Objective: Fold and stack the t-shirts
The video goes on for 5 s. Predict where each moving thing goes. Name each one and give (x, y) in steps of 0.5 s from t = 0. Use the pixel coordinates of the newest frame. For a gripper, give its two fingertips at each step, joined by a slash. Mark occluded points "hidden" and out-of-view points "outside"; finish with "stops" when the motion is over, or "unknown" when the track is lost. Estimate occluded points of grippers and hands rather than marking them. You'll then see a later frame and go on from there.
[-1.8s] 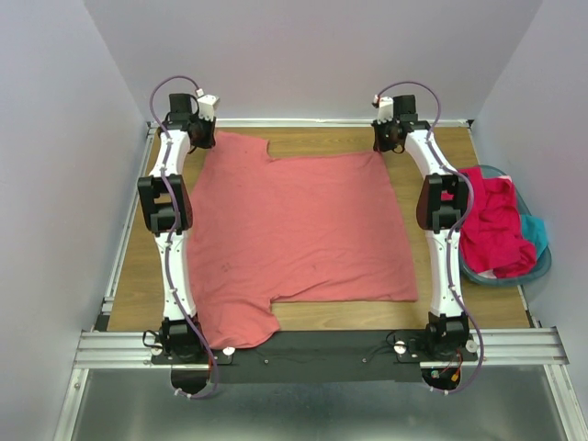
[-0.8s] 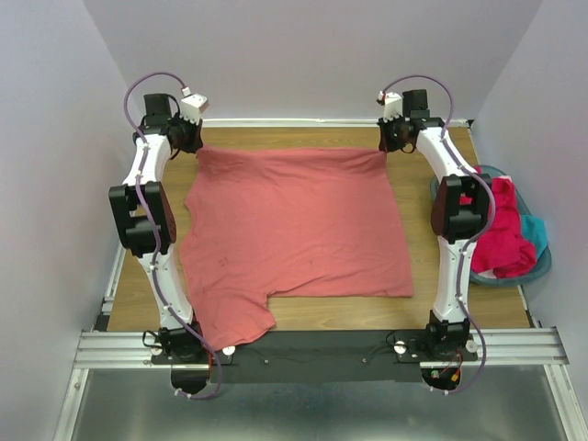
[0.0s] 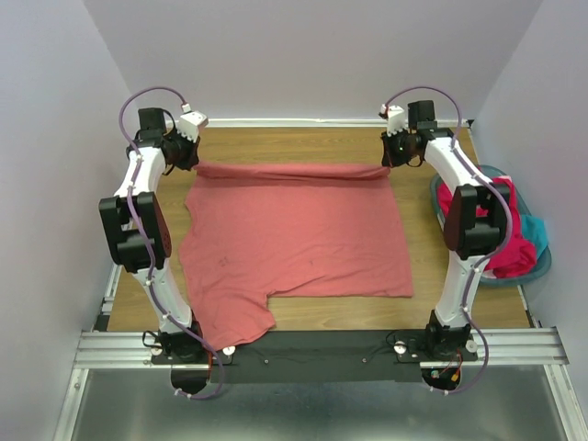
robot's left gripper: (197, 161)/(197, 161) (199, 192)/(199, 192) (198, 196)/(198, 196) (197, 199)/(197, 199) (199, 211)/(199, 211) (199, 212)/(199, 212) (182, 180)/(191, 185) (188, 183)/(197, 187) (193, 190)/(196, 191) (187, 189)/(194, 191) (188, 186)/(195, 188)
robot's right gripper: (383, 164)/(383, 164) (384, 176)/(384, 176) (384, 181)/(384, 181) (386, 189)/(386, 189) (386, 194)/(386, 194) (386, 195)/(386, 195) (381, 194)/(393, 188) (365, 181)/(376, 176) (336, 175)/(346, 171) (285, 168)/(294, 165) (253, 184)/(262, 182)

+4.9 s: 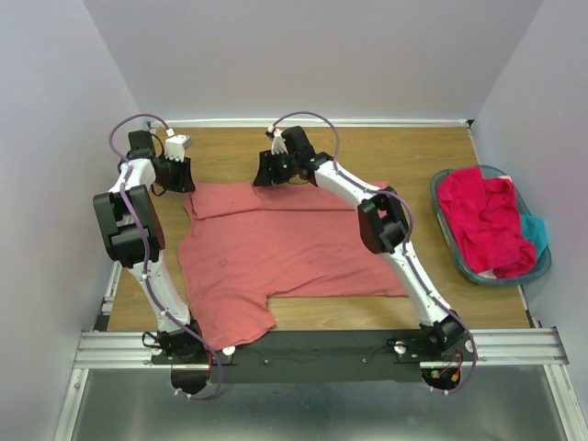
robot's right gripper: (254, 184)/(264, 182) (249, 183)/(258, 181) (245, 187)/(252, 185) (245, 186)/(249, 185) (246, 186)/(246, 186) (245, 187)/(245, 187) (245, 186)/(245, 186) (247, 190)/(247, 190) stops

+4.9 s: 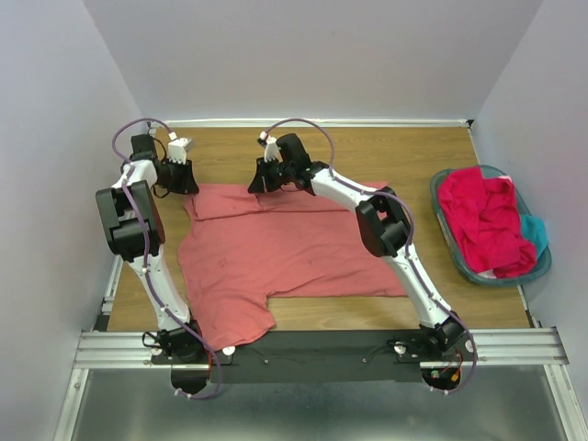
robot's left gripper: (194, 189)/(198, 190) (195, 187)/(198, 188) (199, 189)/(199, 189) (197, 181)/(197, 181) (198, 204)/(198, 204) (197, 218)/(197, 218) (195, 229)/(195, 229) (200, 213)/(204, 218) (264, 185)/(268, 189) (280, 191)/(283, 195) (290, 199)/(293, 203)
robot's right gripper: (248, 192)/(248, 192) (248, 192)/(248, 192) (250, 196)/(250, 196) (250, 193)/(250, 193) (255, 201)/(255, 201) (256, 216)/(256, 216) (254, 223)/(254, 223) (265, 217)/(271, 213) (352, 173)/(356, 172) (363, 190)/(365, 189) (369, 203)/(371, 201)

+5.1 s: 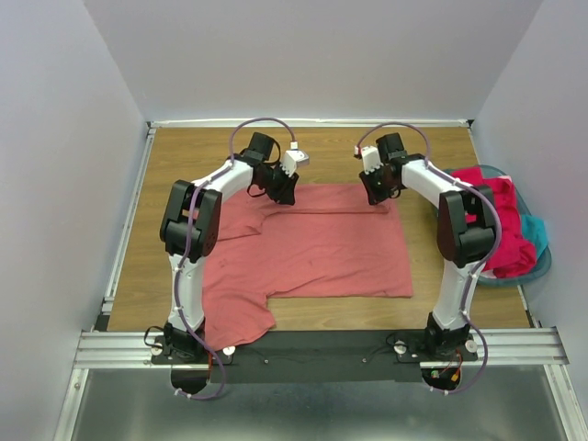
salmon pink t-shirt: (287, 249) (287, 249) (287, 249) (287, 248) (286, 242) (284, 228) stops
robot's left gripper: (291, 199)/(294, 203) (294, 203)/(297, 206) (284, 209)/(287, 213) (208, 200)/(214, 203) (207, 201)/(212, 203) (204, 185)/(211, 189) (195, 236)/(201, 245) (188, 269)/(192, 278) (186, 267)/(191, 277) (187, 270)/(191, 279) (197, 268)/(199, 279)
robot's right gripper: (370, 203)/(373, 202) (374, 214)/(376, 213) (373, 211)/(380, 207) (366, 201)/(375, 196) (363, 189)/(370, 185) (358, 182)/(372, 176) (384, 229)/(393, 218) (396, 264)/(400, 256) (395, 268)/(399, 261) (397, 264)/(397, 264) (397, 263)/(397, 263)

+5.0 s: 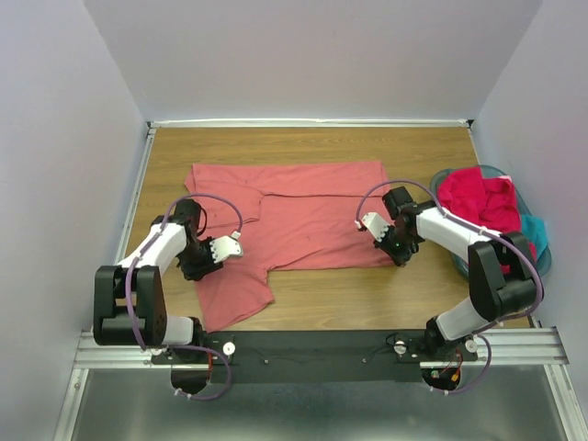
salmon pink t-shirt: (284, 228) (283, 227) (283, 227) (283, 227) (283, 227) (285, 224) (290, 215) (293, 207) stops
robot's left gripper: (197, 268)/(199, 279) (196, 264)/(197, 270) (201, 267)/(202, 277) (198, 275)/(198, 284) (197, 277)/(197, 277) (193, 260)/(193, 260) (199, 229)/(199, 229) (202, 209)/(202, 209) (202, 205)/(202, 205) stops
robot's right gripper: (397, 263)/(397, 263) (396, 261)/(396, 261) (397, 262)/(397, 262) (396, 261)/(396, 261) (398, 260)/(398, 260) (406, 262)/(406, 262) (408, 238)/(408, 238) (403, 220)/(403, 220) (399, 210)/(399, 210) (398, 206)/(398, 206) (396, 203)/(396, 203)

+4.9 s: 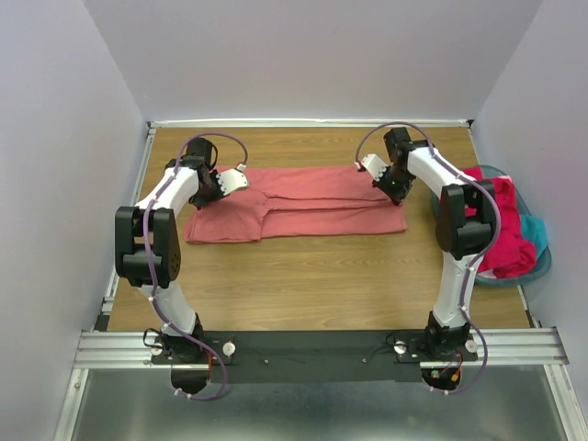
robot's left gripper: (202, 203)/(202, 203) (196, 199)/(199, 206) (171, 213)/(179, 222) (179, 225)/(188, 233) (182, 229)/(191, 238) (184, 232)/(192, 240) (184, 232)/(192, 240) (187, 234)/(194, 241) (191, 238)/(191, 238) (188, 239)/(188, 239) (185, 247)/(185, 247)
robot's right gripper: (396, 204)/(396, 204) (393, 201)/(400, 191) (403, 217)/(413, 212) (395, 222)/(408, 220) (399, 226)/(412, 224) (397, 212)/(410, 212) (395, 219)/(404, 219) (396, 219)/(401, 220) (399, 222)/(399, 222) (407, 228)/(407, 228) (409, 229)/(409, 229)

